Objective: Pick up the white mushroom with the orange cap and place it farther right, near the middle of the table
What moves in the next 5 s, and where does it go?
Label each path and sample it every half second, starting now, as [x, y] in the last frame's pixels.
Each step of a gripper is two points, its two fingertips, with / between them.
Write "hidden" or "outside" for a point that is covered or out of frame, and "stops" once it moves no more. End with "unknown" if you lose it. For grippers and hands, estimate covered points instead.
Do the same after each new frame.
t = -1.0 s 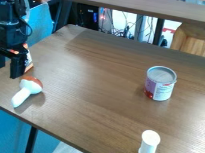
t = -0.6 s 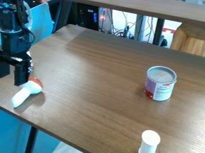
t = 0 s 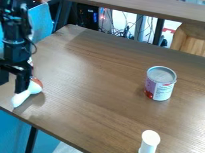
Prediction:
white mushroom with orange cap: [28, 91] [28, 91] [29, 91] [30, 85] [33, 75] [51, 78] [76, 93] [79, 102] [78, 108] stops
black robot gripper: [3, 83]/[21, 92] [11, 91]/[29, 100] [16, 95]/[30, 103] [18, 89]/[28, 95] [20, 78]/[30, 84] [37, 81]/[46, 88] [62, 95]/[69, 103] [67, 104]/[73, 112] [65, 111]/[74, 119] [47, 82]/[60, 90] [21, 37]/[35, 45]

